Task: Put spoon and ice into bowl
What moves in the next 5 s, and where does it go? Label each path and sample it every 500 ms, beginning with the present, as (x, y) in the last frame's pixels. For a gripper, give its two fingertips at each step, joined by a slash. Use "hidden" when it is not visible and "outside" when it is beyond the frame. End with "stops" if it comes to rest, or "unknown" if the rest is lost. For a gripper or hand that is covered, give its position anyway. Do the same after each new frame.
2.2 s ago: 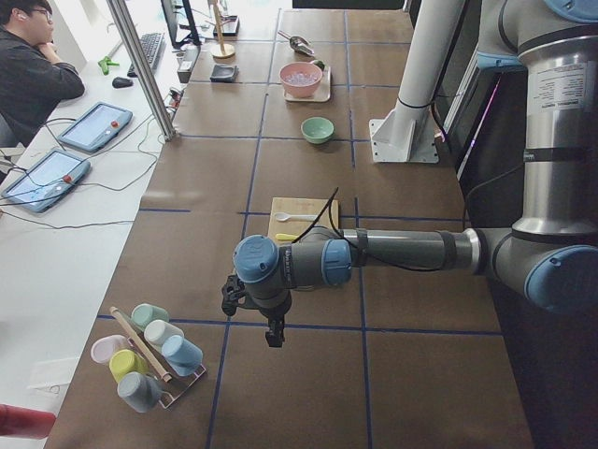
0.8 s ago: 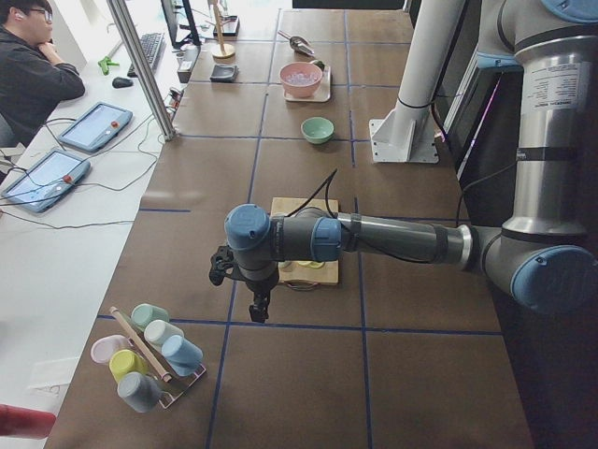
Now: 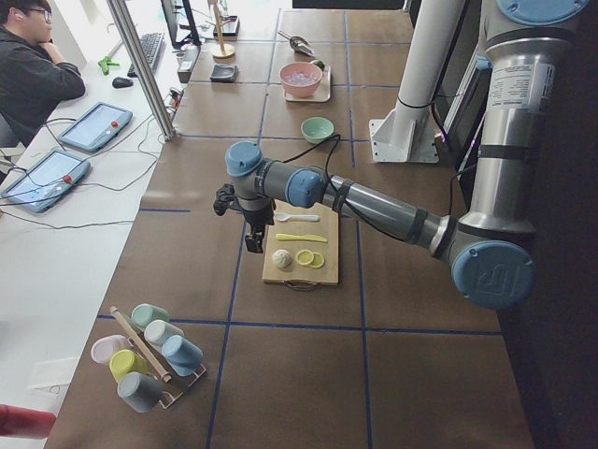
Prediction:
white plastic spoon: (295, 217) (295, 217) (295, 217) (295, 217) (295, 217) (296, 216) (299, 211) (303, 205) (307, 178) (311, 143) (315, 133)
robot's left gripper: (261, 252)/(271, 226) (276, 218)/(280, 197) (286, 216)/(289, 196) (290, 224)/(292, 204) (291, 227)/(293, 208) (293, 226)/(295, 210) (295, 222)/(295, 215) (299, 213)/(300, 210) (306, 185)/(306, 182) (308, 145)/(308, 142) (324, 123)/(324, 120)
robot's right gripper: outside outside outside outside outside outside outside outside outside (290, 4)/outside (289, 11)/(290, 6)

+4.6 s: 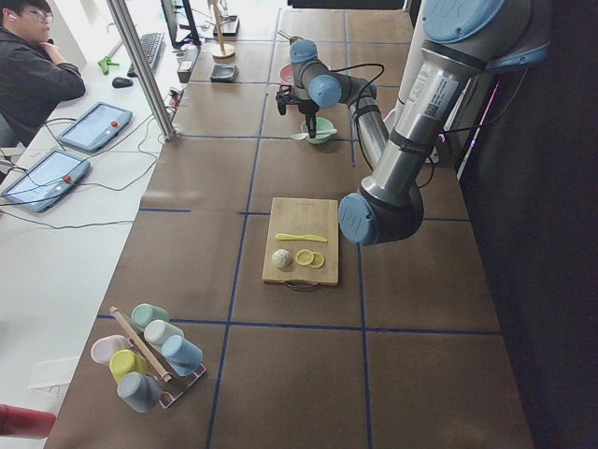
white plastic spoon: (312, 135) (316, 132) (320, 129) stops
robot's left gripper: (314, 137)/(314, 134) (323, 121)/(323, 118) (321, 120)/(321, 117) (324, 121)/(323, 118) (325, 124)/(323, 110) (317, 126)/(316, 110) (312, 144)/(314, 127) (306, 151)/(311, 134) (300, 159)/(306, 142) (297, 164)/(304, 147) (297, 165)/(304, 147)
robot's right gripper: (290, 6)/(292, 1) (289, 13)/(291, 8) (287, 20)/(289, 15) (286, 26)/(289, 21) (286, 35)/(289, 29) (289, 51)/(292, 44) (295, 67)/(295, 58) (299, 75)/(296, 65) (303, 80)/(300, 71) stops

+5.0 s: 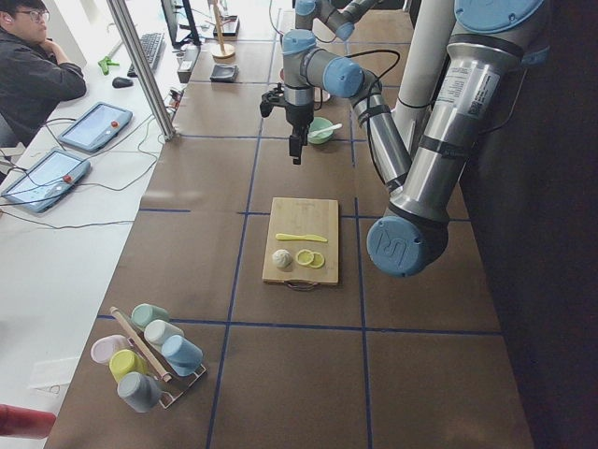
clear ice cube: hidden hidden hidden (311, 96) (313, 103) (315, 109) (316, 119) (316, 135) stops
robot's left gripper: (297, 165)/(304, 147) (299, 170)/(306, 152) (288, 199)/(299, 180) (256, 262)/(273, 238) (256, 316)/(271, 286) (258, 323)/(272, 293) (261, 332)/(272, 300) (259, 341)/(268, 308) (263, 335)/(270, 301) stops
robot's right gripper: (302, 78)/(301, 75) (300, 73)/(300, 71) (303, 82)/(302, 80) (310, 97)/(309, 95) (315, 113)/(315, 110) (316, 117)/(315, 109) (311, 110)/(309, 98) (296, 85)/(294, 74) (282, 50)/(279, 41) (280, 23)/(278, 14) (287, 3)/outside

